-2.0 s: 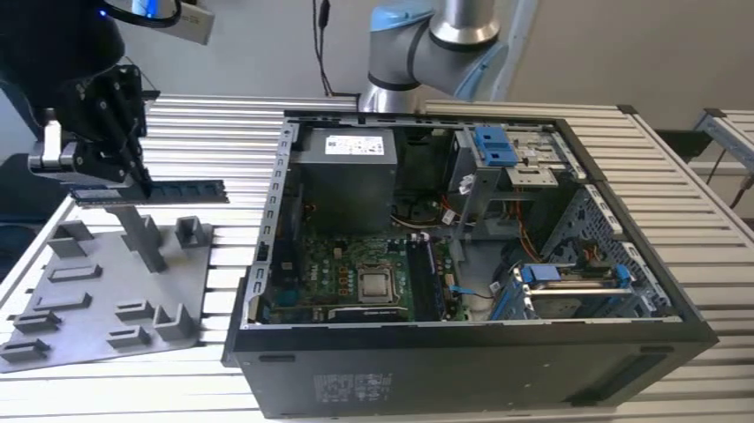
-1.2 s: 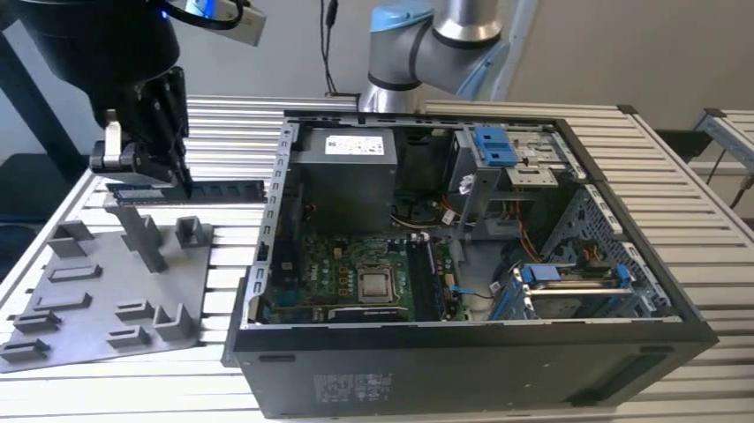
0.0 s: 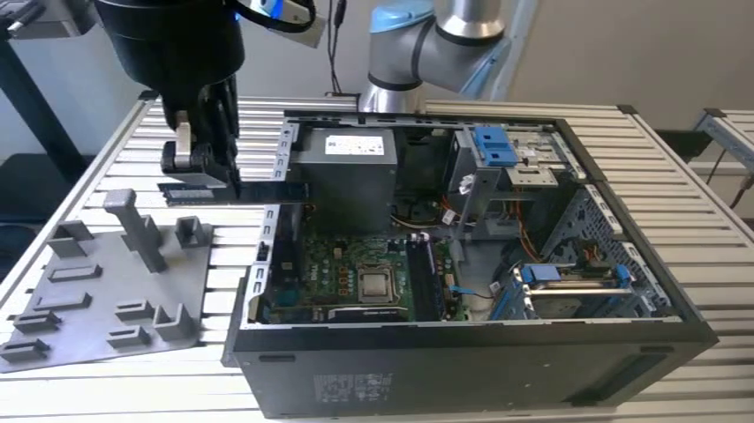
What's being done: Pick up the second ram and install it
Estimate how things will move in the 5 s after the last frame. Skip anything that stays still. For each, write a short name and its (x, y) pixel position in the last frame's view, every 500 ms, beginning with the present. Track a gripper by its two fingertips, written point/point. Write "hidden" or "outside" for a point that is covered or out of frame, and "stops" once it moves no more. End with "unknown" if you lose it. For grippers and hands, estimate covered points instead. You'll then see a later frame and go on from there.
RAM stick with white label: (234, 193) (260, 193) (285, 193) (311, 193) (335, 193) (357, 193) (371, 193) (386, 193) (400, 194) (415, 194) (432, 194)
gripper: (226, 191)/(225, 194) (250, 191)/(249, 194) (275, 191)/(275, 194) (300, 191)/(300, 194) (324, 191)/(324, 194) (349, 191)/(349, 194) (373, 191)/(374, 194) (393, 191)/(393, 195) (396, 191)/(396, 195) (400, 192)/(401, 195) (418, 192)/(419, 195)

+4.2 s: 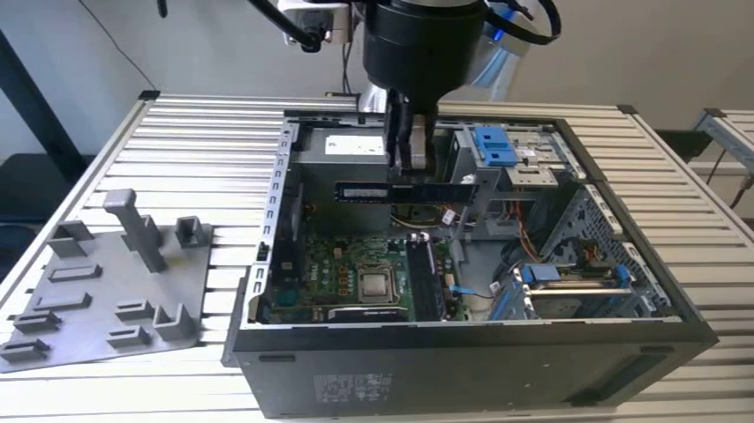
RAM stick with white label: (405, 194) (422, 194) (439, 194) (455, 194) (465, 194) (465, 194) (465, 191) (462, 180) (459, 169) (456, 158) (454, 149)
gripper: (398, 191)/(398, 195) (406, 191)/(406, 195) (427, 192)/(428, 195) (448, 192)/(449, 195) (459, 192)/(460, 195) (459, 192)/(460, 195) (459, 190)/(460, 194) (456, 180)/(457, 183) (452, 168)/(453, 171) (449, 158)/(449, 160) (446, 149)/(446, 151)

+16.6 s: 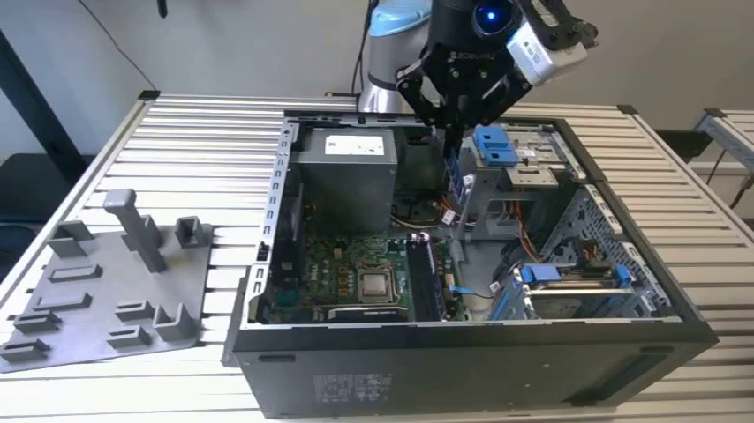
RAM stick with white label: (452, 160) (452, 160) (451, 162) (450, 163) (450, 166) (450, 170) (450, 173) (449, 177) (449, 180) (448, 183) (447, 186)
gripper: (452, 151)/(448, 152) (452, 152)/(448, 152) (452, 152)/(448, 152) (451, 154)/(447, 154) (450, 157)/(447, 157) (450, 161)/(447, 161) (450, 165)/(447, 165) (450, 167)/(446, 167) (449, 170)/(445, 170) stops

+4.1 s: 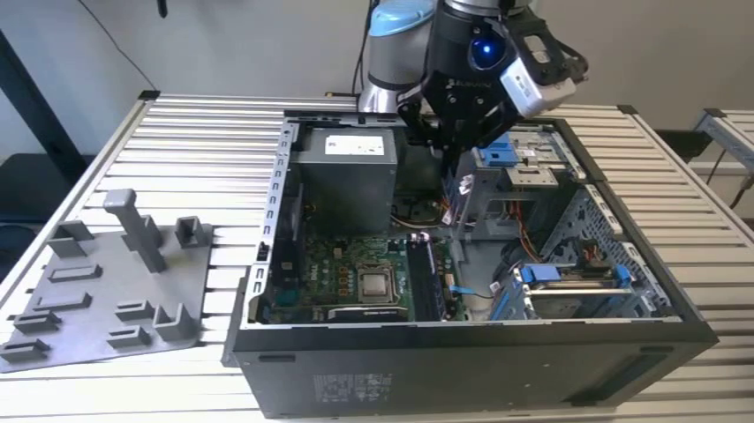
RAM stick with white label: (449, 181) (448, 183) (447, 187) (447, 192) (446, 194) (445, 197) (444, 200) (444, 204) (443, 210) (442, 215) (441, 221)
gripper: (449, 171)/(445, 171) (448, 173)/(445, 173) (448, 176)/(444, 176) (447, 179)/(443, 179) (446, 181)/(443, 181) (446, 183)/(442, 183) (445, 185)/(442, 185) (444, 189)/(441, 189) (443, 194)/(439, 194) (442, 200)/(438, 200) (440, 204)/(437, 204)

